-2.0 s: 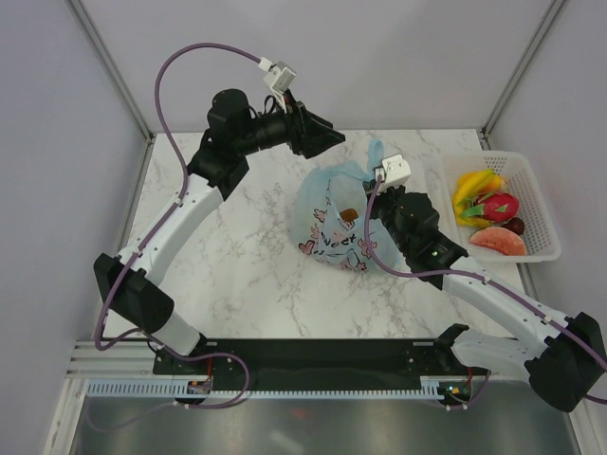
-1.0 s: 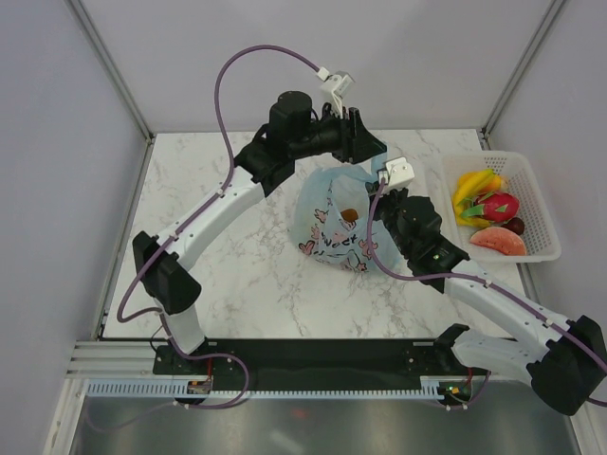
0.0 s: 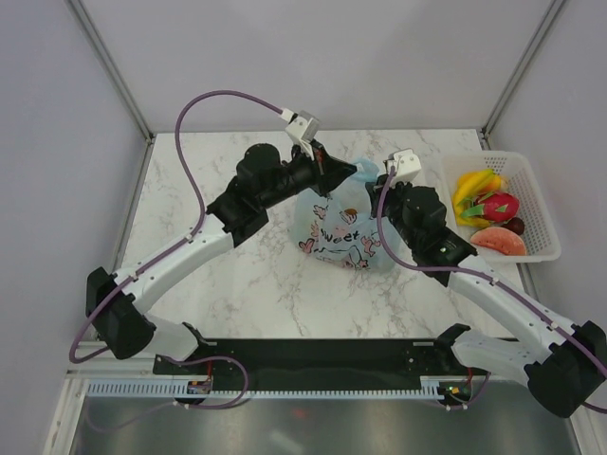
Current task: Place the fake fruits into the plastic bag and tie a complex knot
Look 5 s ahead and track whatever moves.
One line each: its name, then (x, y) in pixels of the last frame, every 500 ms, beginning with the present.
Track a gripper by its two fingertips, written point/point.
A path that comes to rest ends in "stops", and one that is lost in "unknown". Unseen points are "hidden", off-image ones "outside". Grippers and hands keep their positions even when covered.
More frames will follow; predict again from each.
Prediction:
light blue plastic bag: (344, 220) (344, 222) (344, 223) (344, 222) (347, 222) (350, 222) (353, 224) (354, 230) (355, 232) (357, 238) (360, 244)
left gripper: (357, 167)/(357, 171) (346, 188)/(346, 190) (351, 185)/(351, 188) (353, 184)/(353, 188) (353, 176)/(353, 179) (356, 166)/(356, 170) (362, 167)/(363, 171) (364, 180)/(364, 183) (370, 186)/(370, 189) (376, 192)/(376, 195) (376, 197)/(376, 200)
right gripper: (366, 184)/(370, 182) (364, 193)/(368, 191) (363, 195)/(367, 192) (358, 197)/(362, 195) (348, 199)/(352, 196) (336, 199)/(340, 197) (324, 203)/(327, 200) (313, 212)/(317, 208) (319, 216)/(323, 212) (329, 224)/(333, 220) (334, 226)/(338, 222)

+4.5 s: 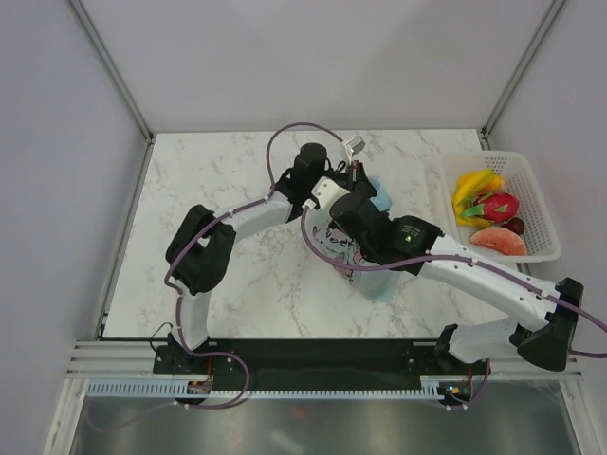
light blue plastic bag: (358, 239) (360, 244) (363, 249) (365, 254) (365, 256) (366, 255) (367, 253) stops
left gripper: (377, 192)/(377, 195) (376, 198)/(376, 201) (375, 203)/(375, 206) (375, 208)/(375, 211) (375, 209)/(375, 212) (377, 210)/(377, 213) (379, 210)/(379, 213) stops
right gripper: (330, 225)/(334, 221) (334, 226)/(338, 222) (338, 227)/(343, 223) (342, 227)/(347, 224) (360, 227)/(365, 223) (367, 224)/(372, 220) (369, 220)/(375, 215) (379, 215)/(385, 211) (395, 209)/(400, 207) (404, 207)/(408, 205) (400, 209)/(404, 208)

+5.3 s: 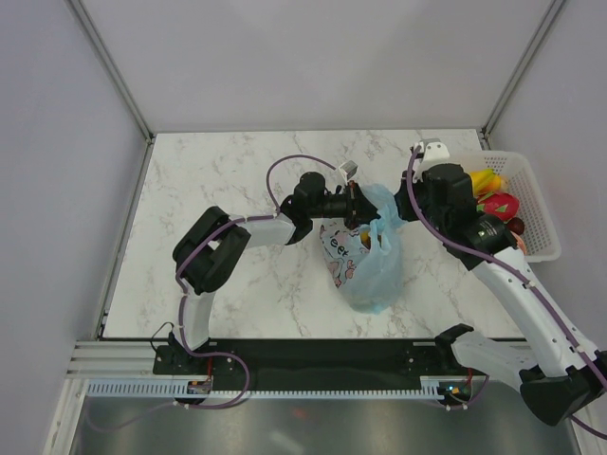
left gripper: (380, 214)/(380, 217) (382, 214)/(382, 217) (383, 206)/(387, 217) stops
right gripper: (396, 208)/(401, 212) (398, 210)/(401, 215) (398, 210)/(401, 216) (400, 209)/(403, 216) (405, 201)/(411, 218) (401, 206)/(412, 227) (385, 214)/(403, 236) (355, 212)/(378, 234) (323, 221)/(347, 241) (291, 231)/(317, 247) (299, 229)/(323, 246)

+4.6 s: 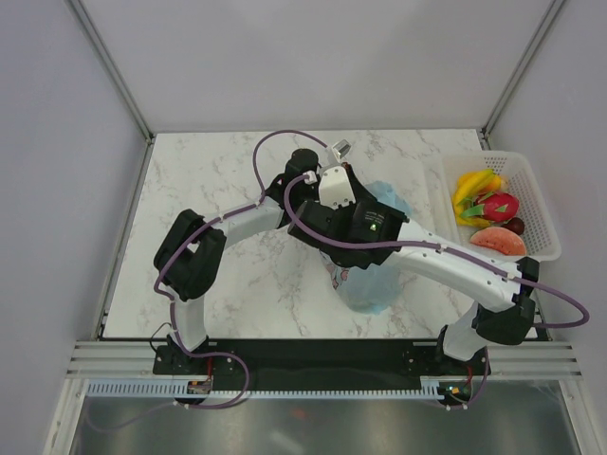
light blue plastic bag: (367, 248) (366, 248) (365, 248) (365, 248) (362, 247) (357, 243) (354, 246) (352, 253) (342, 250) (317, 244) (292, 238)
left gripper: (383, 204)/(384, 208) (382, 204)/(383, 208) (381, 204)/(382, 208) (380, 203)/(381, 207) (373, 194)/(374, 197) (351, 165)/(352, 168) (337, 178)/(338, 182) (327, 199)/(328, 203) (314, 195)/(315, 198) (284, 190)/(285, 194) (254, 185)/(255, 189)
right gripper: (288, 231)/(314, 248) (303, 229)/(327, 245) (318, 226)/(340, 243) (330, 221)/(350, 239) (354, 208)/(369, 236) (386, 195)/(388, 236) (368, 194)/(377, 214) (351, 202)/(363, 217) (350, 209)/(351, 215) (348, 210)/(342, 224) (346, 211)/(333, 232)

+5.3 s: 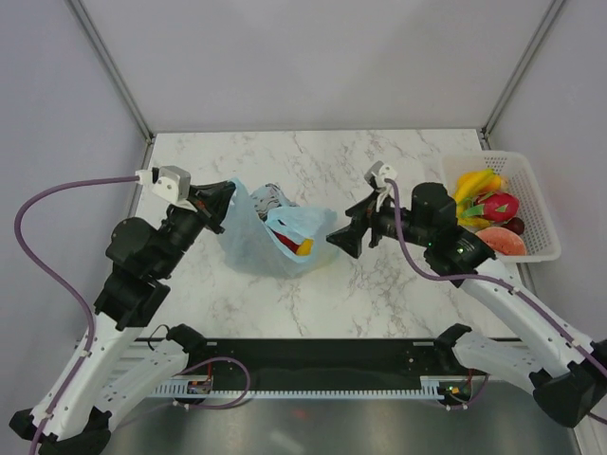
light blue plastic bag: (275, 234) (277, 231) (276, 231) (276, 230) (284, 224) (296, 234) (305, 241) (314, 247) (322, 249) (328, 247) (329, 246)
left gripper: (233, 182)/(235, 186) (231, 189)/(232, 191) (224, 186)/(226, 189) (219, 183)/(221, 187) (217, 182)/(219, 186) (205, 179)/(212, 184) (195, 175)/(224, 190) (213, 168)/(253, 196) (285, 157)/(310, 199) (341, 172)/(355, 216) (366, 187)/(375, 228)
right gripper: (345, 211)/(326, 238) (320, 197)/(301, 234) (285, 204)/(275, 234) (262, 210)/(260, 228) (303, 193)/(305, 196) (341, 176)/(346, 174) (365, 177)/(370, 175) (382, 178)/(387, 176) (387, 180)/(392, 178) stops

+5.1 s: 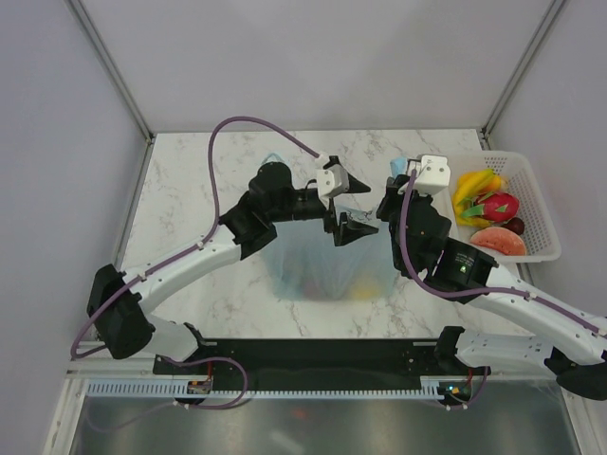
left gripper: (371, 190)/(378, 230) (373, 214)/(378, 237) (365, 234)/(367, 238) (361, 234)/(363, 237) (360, 234)/(362, 237) (359, 235)/(360, 238) (354, 214)/(364, 230) (349, 193)/(368, 221) (367, 174)/(388, 193) (380, 180)/(393, 191) (386, 174)/(394, 183)
right gripper: (391, 179)/(396, 177) (392, 179)/(397, 177) (384, 185)/(389, 198) (366, 197)/(369, 233) (354, 204)/(361, 236) (354, 210)/(363, 240) (362, 210)/(368, 228) (370, 210)/(373, 215) (366, 209)/(369, 214) stops

